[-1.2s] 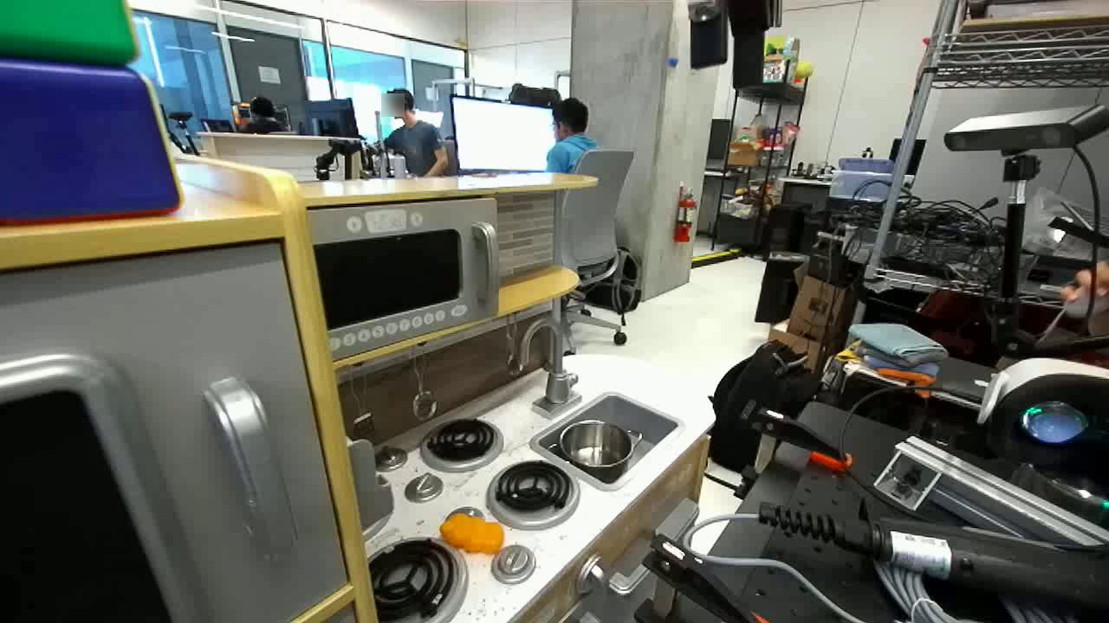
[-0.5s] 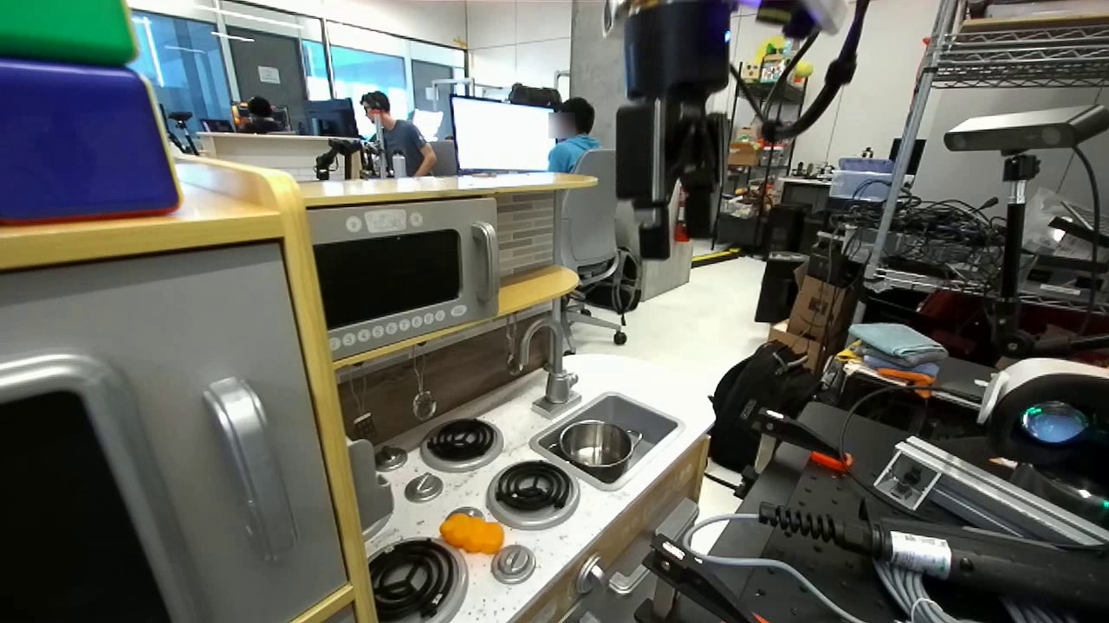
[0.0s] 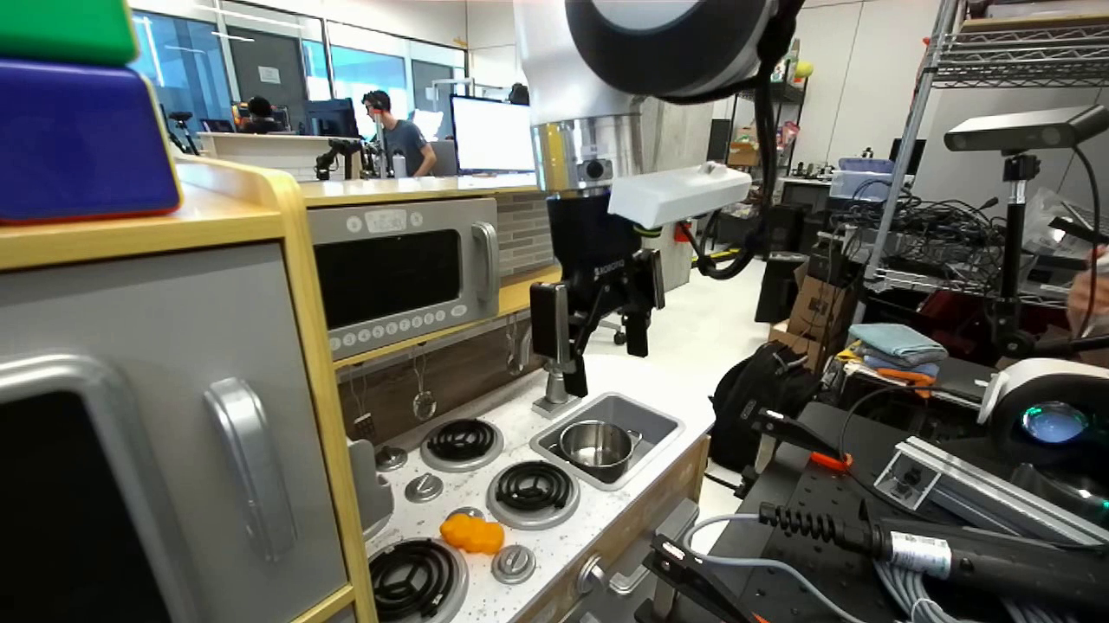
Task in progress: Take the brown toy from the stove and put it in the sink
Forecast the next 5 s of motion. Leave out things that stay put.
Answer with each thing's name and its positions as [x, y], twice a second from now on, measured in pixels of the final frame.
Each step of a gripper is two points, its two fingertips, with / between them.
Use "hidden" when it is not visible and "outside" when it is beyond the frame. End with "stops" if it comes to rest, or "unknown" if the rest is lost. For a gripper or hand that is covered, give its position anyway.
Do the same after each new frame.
orange-brown toy: [471, 533] [471, 533] [471, 533] [471, 533] [471, 533] [471, 533] [476, 531] [480, 529] [473, 510] [491, 459] [560, 436]
gripper: [636, 354]/[581, 390] [617, 359]/[566, 395] [504, 428]/[432, 447] [479, 468]/[415, 487] [495, 466]/[436, 490] [511, 486]/[455, 517] [515, 513]/[462, 546] [495, 522]/[465, 540] [474, 522]/[457, 531] [488, 450]/[471, 453] [572, 448]/[557, 448]

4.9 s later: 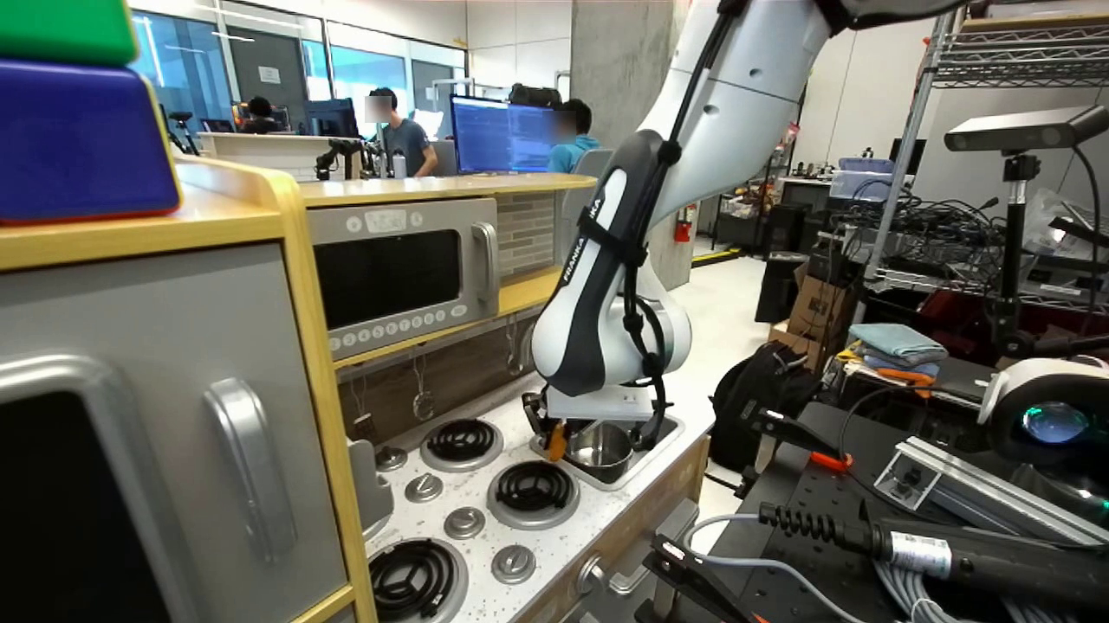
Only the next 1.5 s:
orange-brown toy: [556, 436] [572, 435] [590, 443] [594, 455]
gripper: [560, 445]/[544, 445] [576, 447]/[562, 443] [600, 453]/[588, 446] [607, 463]/[585, 448]

